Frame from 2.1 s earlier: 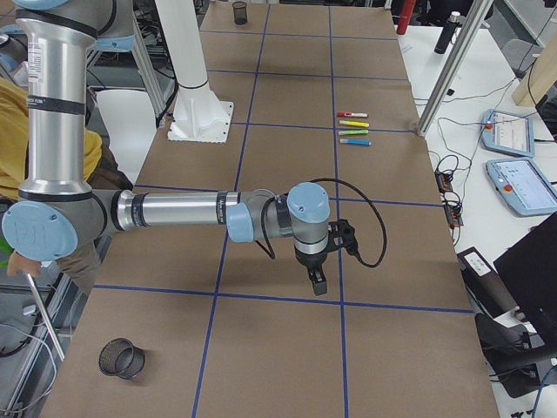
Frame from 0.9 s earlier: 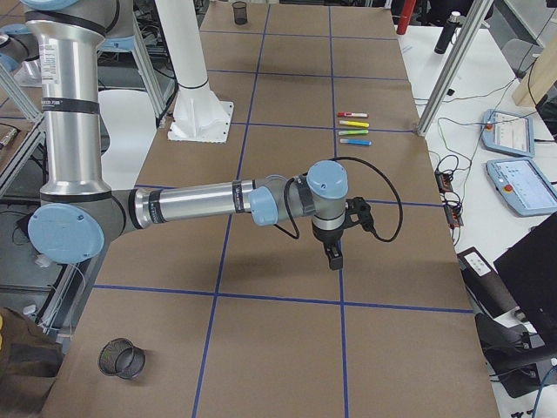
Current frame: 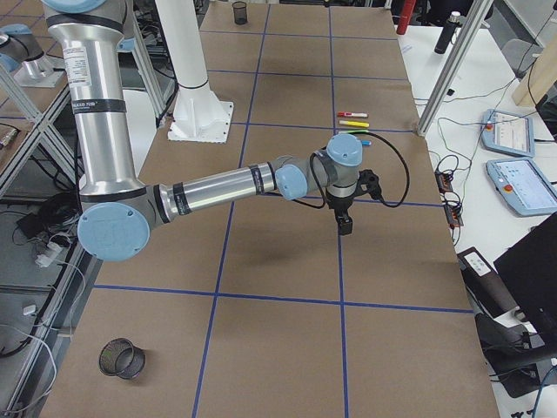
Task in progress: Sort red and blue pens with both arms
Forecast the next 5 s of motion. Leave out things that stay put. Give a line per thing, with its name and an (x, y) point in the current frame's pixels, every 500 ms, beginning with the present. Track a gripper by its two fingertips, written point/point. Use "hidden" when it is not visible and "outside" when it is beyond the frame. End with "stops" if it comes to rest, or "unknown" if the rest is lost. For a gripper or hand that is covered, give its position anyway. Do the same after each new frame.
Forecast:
red pen: (352, 115) (352, 115) (352, 115) (352, 115) (352, 115) (352, 115) (353, 114) (354, 113) (353, 107) (345, 79) (336, 51)
right gripper: outside outside (339, 72)/(340, 69) (346, 93)/(347, 89) (345, 105)/(346, 102) (342, 116)/(343, 111) (342, 116)/(343, 112) (342, 115)/(343, 111) (340, 108)/(341, 105) (331, 81)/(332, 78) (321, 54)/(322, 50)

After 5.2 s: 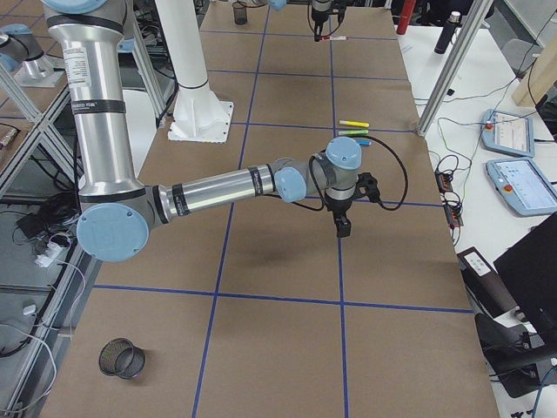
red pen: (332, 38) hidden hidden hidden hidden hidden hidden hidden hidden hidden (238, 5)

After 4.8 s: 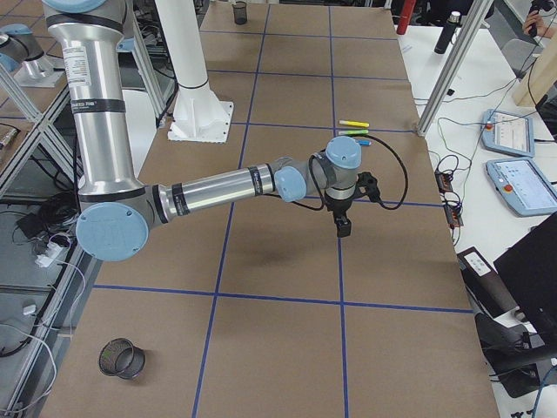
left gripper: (345, 237)/(344, 232) (344, 237)/(343, 232) (344, 238)/(343, 232) (344, 238)/(343, 232) (343, 237)/(342, 232) (343, 237)/(342, 232) (345, 226)/(344, 220) (348, 207)/(347, 202) (348, 189)/(348, 184) (347, 170)/(347, 165) (346, 151)/(346, 147)

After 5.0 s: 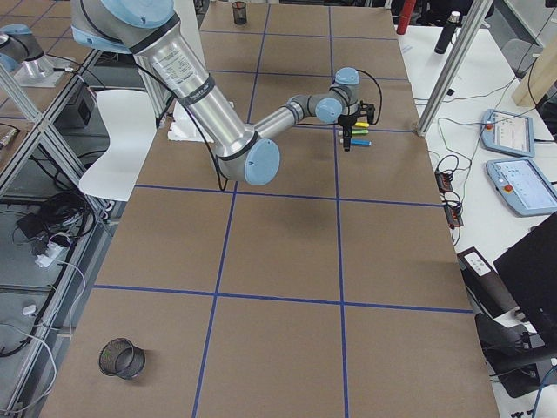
blue pen: (355, 142) (355, 142) (355, 142) (355, 142) (355, 142) (355, 142) (356, 140) (360, 136) (363, 133) (364, 135) (363, 150)
left gripper: (346, 152)/(346, 147) (344, 149)/(344, 144) (343, 146)/(343, 142) (344, 144)/(344, 139) (343, 144)/(343, 140) (342, 144)/(342, 141) (343, 143)/(343, 139) (347, 138)/(347, 134) (350, 134)/(350, 130) (350, 135)/(350, 132) (348, 151)/(348, 147)

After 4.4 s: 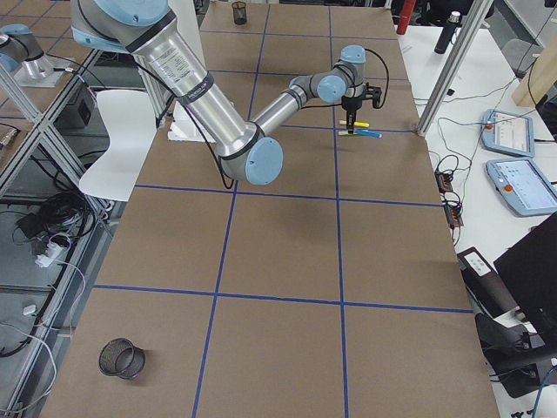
blue pen: (365, 133) (363, 148) (358, 168) (323, 234) (280, 287) (208, 294) (153, 300) (128, 305) (110, 316) (102, 333) (94, 349)
left gripper: (351, 133)/(351, 130) (348, 149)/(348, 145) (342, 170)/(342, 166) (306, 239)/(306, 233) (263, 290)/(263, 284) (193, 286)/(196, 283) (139, 286)/(144, 284) (116, 291)/(120, 288) (99, 302)/(104, 298) (91, 320)/(96, 316) (83, 336)/(89, 332)

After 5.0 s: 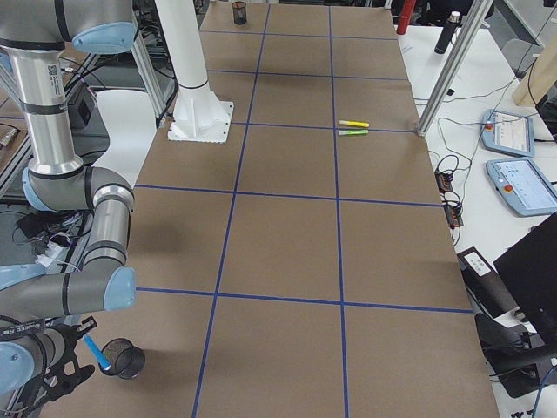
blue pen: (94, 349) (98, 350) (103, 351) (111, 356) (120, 360) stops
left gripper: (83, 336)/(89, 332) (86, 337)/(92, 332) (91, 337)/(97, 333) (102, 340)/(109, 332) (113, 343)/(122, 332) (149, 348)/(159, 343) (187, 353)/(197, 354) (224, 357)/(234, 365) (253, 317)/(258, 317) (278, 282)/(278, 276) (278, 281)/(278, 275)

